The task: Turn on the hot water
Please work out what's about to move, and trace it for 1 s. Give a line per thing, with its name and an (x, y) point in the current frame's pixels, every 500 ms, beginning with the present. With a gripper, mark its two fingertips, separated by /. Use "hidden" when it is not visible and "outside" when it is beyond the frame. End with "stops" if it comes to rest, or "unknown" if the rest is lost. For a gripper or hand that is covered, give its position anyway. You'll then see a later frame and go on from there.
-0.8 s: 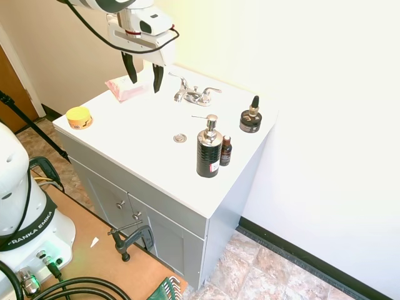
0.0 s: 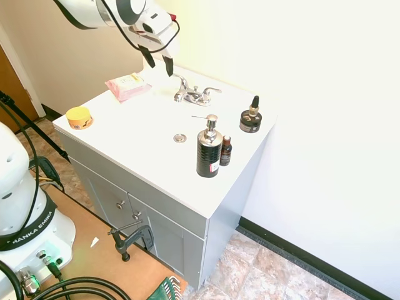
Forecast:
robot gripper: (153, 67)/(170, 76) (169, 66)/(185, 73) (174, 74)/(189, 81)

